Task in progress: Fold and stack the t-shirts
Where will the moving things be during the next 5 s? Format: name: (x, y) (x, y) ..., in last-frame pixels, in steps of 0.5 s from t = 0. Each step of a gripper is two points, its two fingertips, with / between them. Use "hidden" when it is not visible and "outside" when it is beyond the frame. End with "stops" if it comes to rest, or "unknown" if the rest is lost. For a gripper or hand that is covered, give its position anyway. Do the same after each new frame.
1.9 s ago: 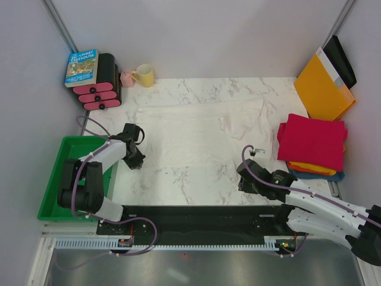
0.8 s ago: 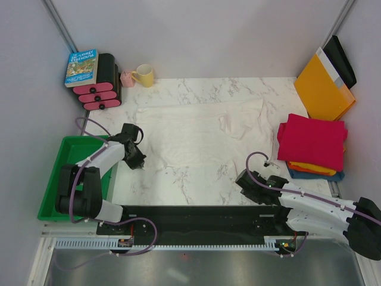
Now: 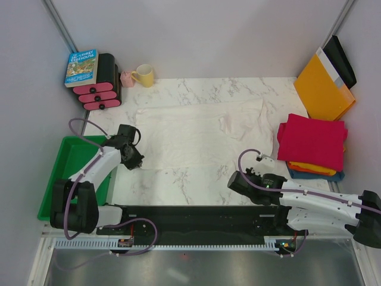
white t-shirt: (208, 136) (205, 139) (202, 136) (199, 131) (199, 130) (199, 130) (199, 129) (199, 129) (199, 129) (198, 130) (198, 134)
robot's left gripper: (140, 165)/(140, 165) (134, 164)/(134, 164) (132, 152)/(132, 152) (131, 139)/(131, 139) (135, 131)/(135, 131) (135, 130)/(135, 130) (133, 129)/(133, 129) (126, 131)/(142, 122) (141, 135)/(156, 129) (143, 145)/(157, 138) (140, 158)/(154, 151)
robot's right gripper: (244, 186)/(244, 186) (248, 173)/(248, 173) (258, 160)/(258, 160) (261, 135)/(261, 135) (261, 118)/(261, 118) (253, 108)/(253, 108) (251, 108)/(251, 108) (243, 104)/(254, 107) (244, 134)/(244, 134) (242, 143)/(242, 143) (248, 156)/(248, 156)

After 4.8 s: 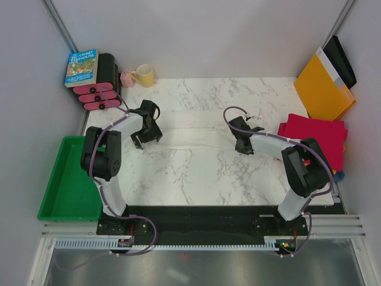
white t-shirt: (198, 131) (197, 137) (196, 141) (196, 141) (196, 141) (196, 141) (196, 141) (196, 140) (196, 144) (196, 150) (194, 153)
robot's left gripper: (143, 149)/(157, 142) (135, 166)/(151, 160) (141, 158)/(156, 152) (146, 161)/(161, 156) (146, 161)/(161, 156) (146, 144)/(161, 138) (140, 148)/(153, 143) (145, 152)/(157, 148) (160, 173)/(172, 171) (154, 161)/(174, 158) (151, 159)/(169, 157)
robot's right gripper: (245, 151)/(245, 151) (247, 157)/(247, 157) (232, 143)/(232, 143) (223, 135)/(223, 135) (212, 121)/(212, 121) (222, 114)/(225, 114) (233, 141)/(235, 141) (234, 128)/(235, 128) (230, 111)/(233, 112) (231, 98)/(236, 99) (213, 139)/(217, 139)

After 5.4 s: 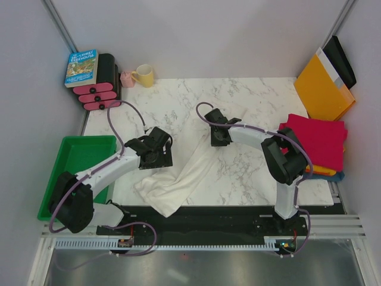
white t-shirt: (193, 153) (195, 145) (201, 134) (204, 132) (204, 133) (204, 134) (204, 134) (204, 135) (212, 144) stops
robot's left gripper: (150, 166)/(168, 164) (153, 165)/(170, 163) (154, 162)/(171, 160) (155, 168)/(172, 165) (155, 169)/(172, 167) (157, 170)/(174, 168) (158, 170)/(174, 168) (158, 171)/(175, 169) (159, 174)/(175, 172) (186, 129)/(200, 127) (192, 110)/(192, 110)
robot's right gripper: (216, 145)/(219, 144) (216, 123)/(219, 123) (216, 118)/(220, 118) (213, 169)/(215, 169) (214, 174)/(216, 174) (229, 176)/(232, 177) (206, 179)/(206, 179) (212, 188)/(212, 188) (240, 196)/(240, 196) (212, 162)/(214, 162) (223, 155)/(223, 155)

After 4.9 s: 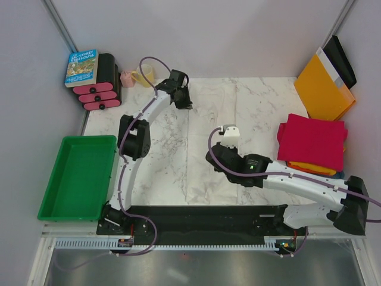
white t-shirt: (212, 144) (212, 145) (208, 144) (203, 142) stops
robot's left gripper: (192, 108)/(193, 108) (197, 114)/(197, 114) (182, 114)/(182, 114) (181, 118)/(186, 116) (188, 157)/(193, 156) (187, 154)/(192, 153) (189, 179)/(193, 180) (180, 195)/(184, 196) (183, 200)/(184, 200) (185, 193)/(186, 193) (169, 197)/(187, 197)
robot's right gripper: (218, 158)/(218, 158) (227, 157)/(227, 157) (225, 157)/(226, 157) (225, 159)/(226, 159) (227, 159)/(227, 159) (220, 150)/(220, 150) (228, 149)/(230, 149) (233, 159)/(234, 159) (231, 163)/(232, 163) (209, 169)/(209, 169) (206, 164)/(209, 164)

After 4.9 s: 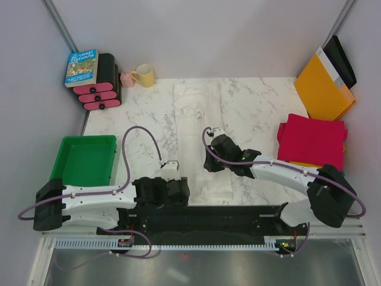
white t-shirt: (202, 142) (202, 142) (202, 142) (202, 142) (202, 143) (202, 143) (202, 144) (202, 145) (201, 146) (199, 142) (198, 132)
robot's left gripper: (171, 197)/(187, 197) (176, 198)/(189, 198) (185, 197)/(190, 197) (187, 198)/(187, 198) (187, 199)/(187, 199) (186, 199)/(186, 199) (186, 199)/(186, 199) (184, 199)/(184, 199) (183, 199)/(183, 199) (180, 190)/(180, 190) (174, 161)/(174, 161)
robot's right gripper: (205, 166)/(207, 165) (215, 167)/(218, 166) (221, 167)/(224, 167) (225, 179)/(230, 178) (227, 190)/(236, 190) (228, 195)/(236, 195) (227, 201)/(230, 201) (232, 202)/(232, 202) (231, 201)/(231, 201) (223, 189)/(223, 189) (225, 155)/(225, 155)

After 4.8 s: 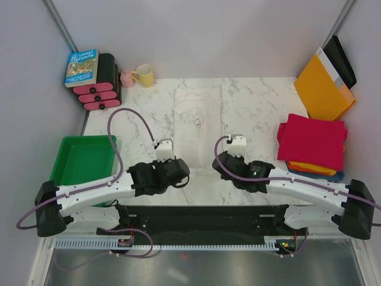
white t-shirt: (198, 133) (198, 130) (198, 127) (198, 125) (198, 125) (200, 128) (201, 136) (202, 143) stops
robot's left gripper: (176, 173)/(176, 173) (175, 146)/(175, 146) (178, 131)/(178, 131) (177, 125)/(177, 125) (175, 121)/(183, 120) (182, 151)/(182, 151) (180, 169)/(182, 169) (180, 153)/(180, 153) (172, 158)/(172, 158) (170, 161)/(173, 161) (165, 160)/(181, 160)
robot's right gripper: (225, 168)/(225, 168) (224, 142)/(224, 142) (221, 131)/(221, 131) (217, 125)/(217, 125) (209, 125)/(209, 125) (209, 149)/(209, 149) (213, 168)/(213, 168) (199, 142)/(199, 142) (200, 137)/(200, 137) (204, 132)/(204, 132) (206, 113)/(216, 113)

